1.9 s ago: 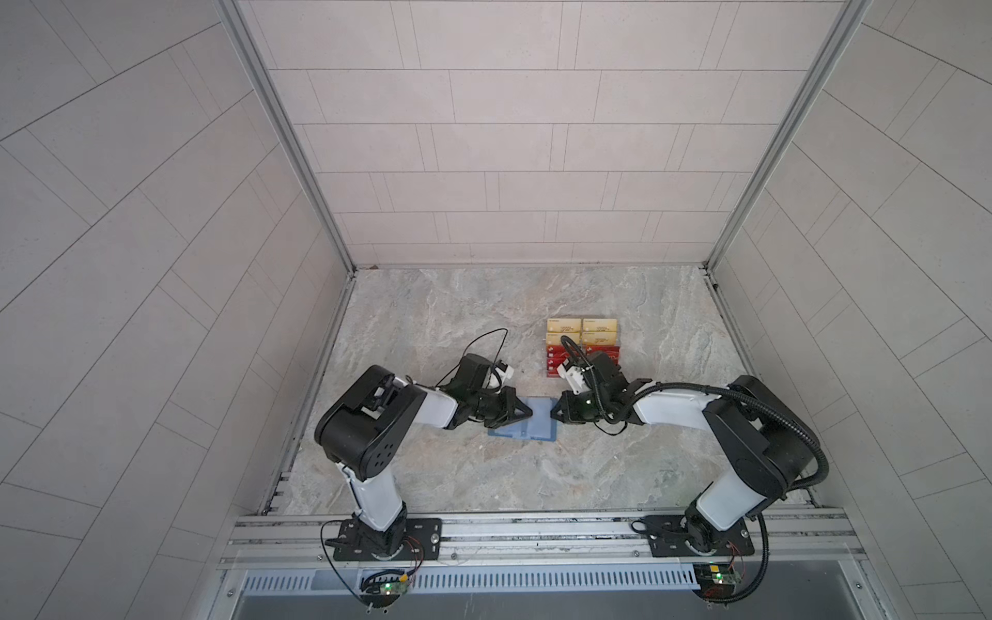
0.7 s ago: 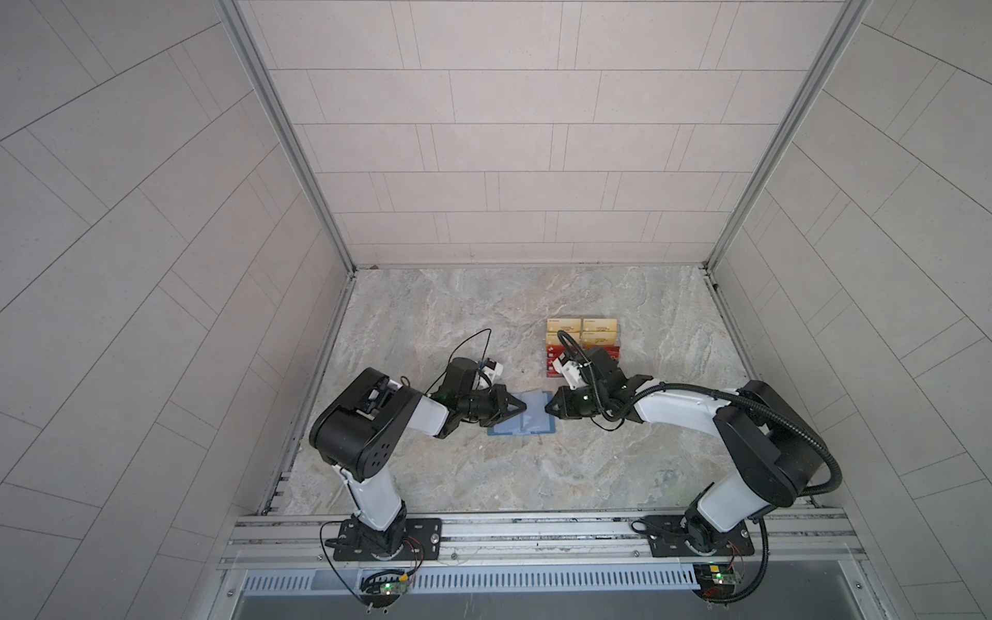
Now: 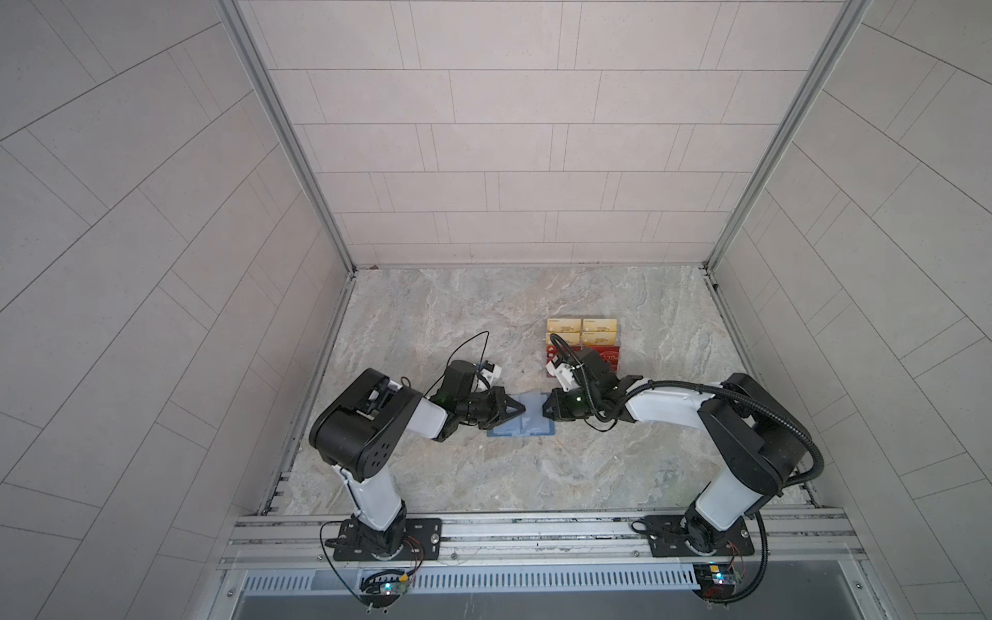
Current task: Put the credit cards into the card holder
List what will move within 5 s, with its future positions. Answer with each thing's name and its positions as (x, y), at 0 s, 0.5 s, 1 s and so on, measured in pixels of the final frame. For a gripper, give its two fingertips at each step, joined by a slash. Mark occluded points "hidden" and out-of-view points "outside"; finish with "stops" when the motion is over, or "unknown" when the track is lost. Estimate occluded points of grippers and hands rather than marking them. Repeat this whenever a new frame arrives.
left gripper: (525, 406)/(524, 411) (524, 396)/(521, 402) (502, 394)/(499, 400) (508, 410)/(505, 416) (511, 415)/(510, 420) (509, 417)/(506, 422) (512, 407)/(509, 412) (505, 381)/(502, 388) (484, 371)/(483, 382) stops
right gripper: (541, 409)/(544, 414) (526, 406)/(528, 411) (511, 406)/(514, 411) (506, 403)/(509, 408) (521, 404)/(524, 409) (530, 409)/(533, 413) (532, 391)/(536, 396) (558, 361)/(566, 372) (565, 349)/(576, 363) stops

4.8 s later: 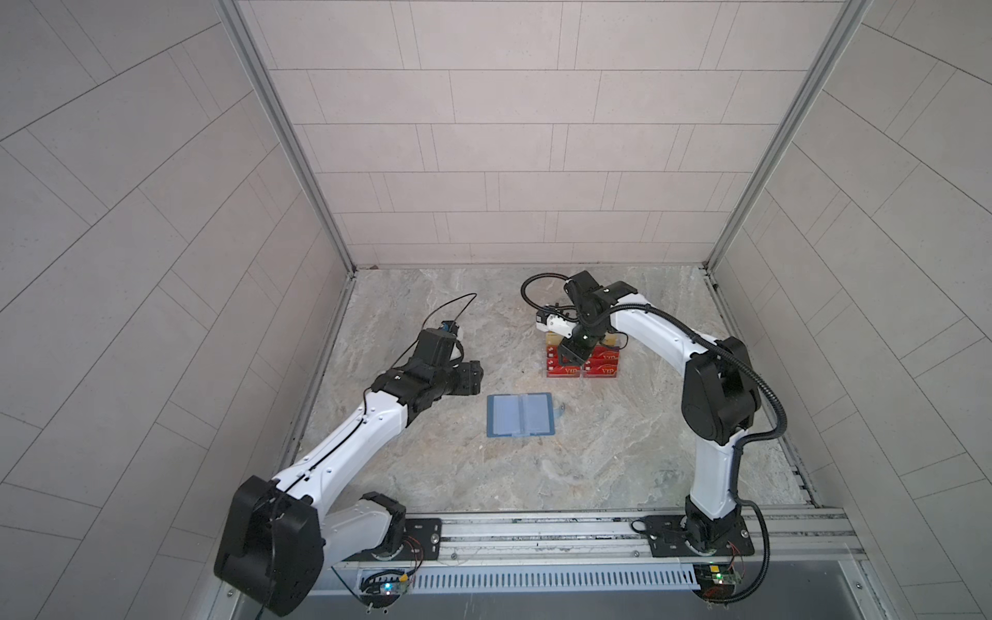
red credit card: (563, 370) (563, 370) (563, 370) (563, 370) (563, 369) (563, 368) (563, 368) (564, 368) (559, 364) (539, 370) (536, 397)
left gripper: (482, 372)/(479, 383) (482, 372)/(479, 383) (482, 372)/(479, 383) (482, 372)/(479, 383) (482, 373)/(479, 384) (482, 374)/(479, 385) (482, 375)/(479, 386) (484, 376)/(481, 387) (484, 379)/(481, 390) (484, 384)/(481, 395) (494, 400)/(491, 409)
right gripper: (563, 352)/(570, 364) (562, 355)/(569, 366) (562, 357)/(567, 369) (561, 360)/(566, 371) (562, 362)/(566, 371) (562, 363)/(566, 372) (563, 364)/(566, 371) (564, 363)/(565, 368) (559, 360)/(561, 364) (539, 369)/(543, 374) (536, 395)/(538, 400)

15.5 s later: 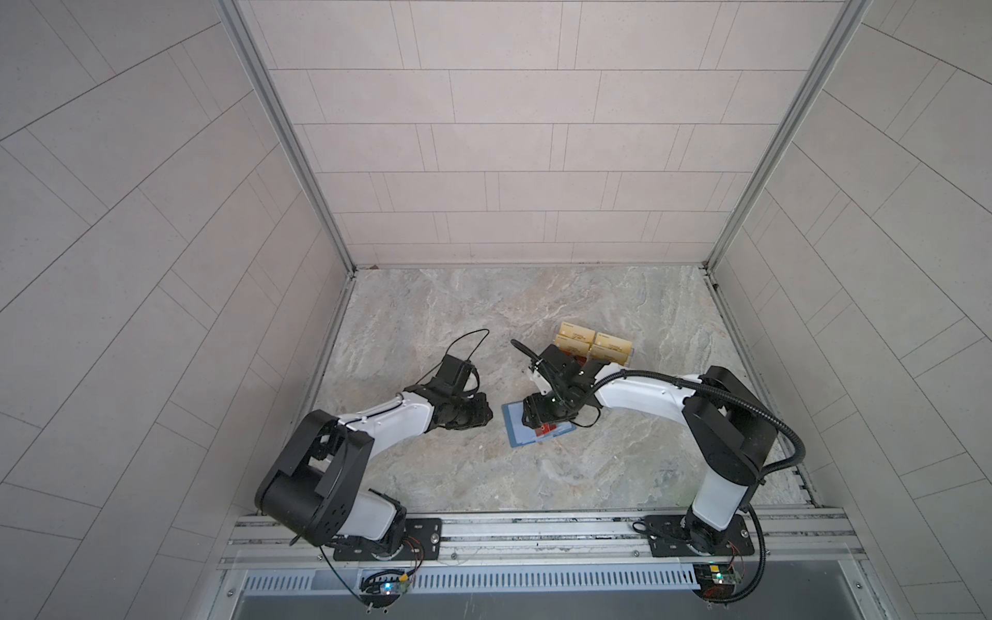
red credit card: (541, 419) (543, 419) (544, 419) (542, 420) (533, 421) (528, 422) (526, 422) (520, 425) (514, 427) stops
left gripper: (493, 414)/(490, 420) (511, 410)/(508, 416) (522, 407)/(519, 413) (509, 415)/(506, 421) (505, 419)/(502, 425) (505, 420)/(502, 426) (504, 420)/(501, 427) (498, 422)/(494, 428) (491, 423)/(488, 429) stops
right gripper: (522, 419)/(530, 426) (526, 420)/(534, 429) (531, 420)/(538, 429) (527, 419)/(534, 428) (519, 418)/(526, 426) (514, 417)/(520, 424) (510, 416)/(517, 424) (505, 419)/(512, 427) (500, 423)/(506, 430) stops

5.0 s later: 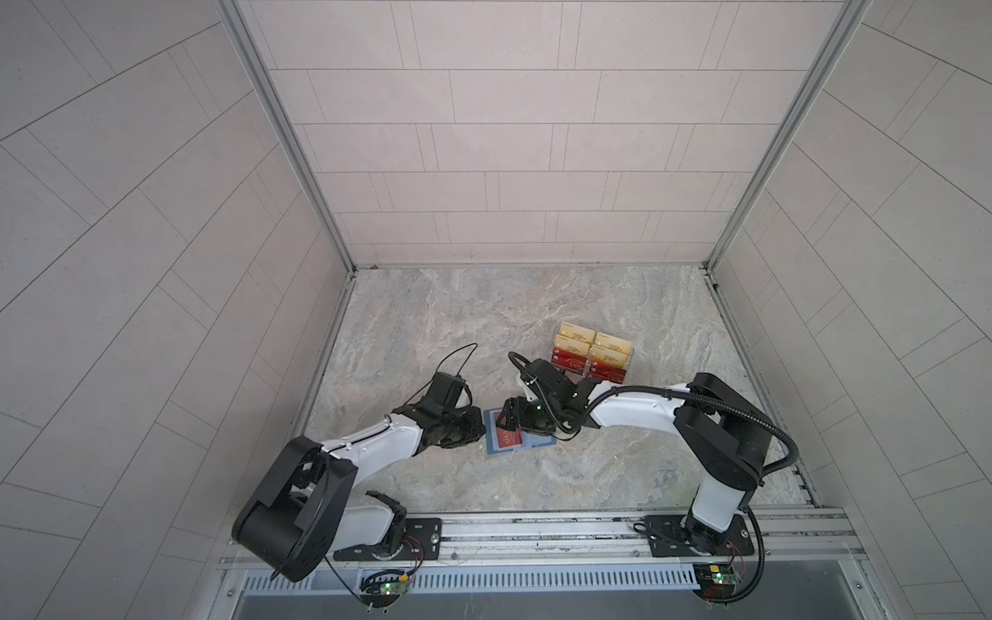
left gripper: (485, 428)/(482, 434) (485, 432)/(482, 439) (490, 436)/(487, 442) (486, 432)/(483, 438) (514, 426)/(511, 432) (529, 422)/(525, 428) stops
right gripper: (498, 422)/(504, 429) (501, 431)/(507, 439) (496, 436)/(502, 443) (498, 431)/(504, 439) (521, 428)/(526, 434) (532, 428)/(537, 434) stops

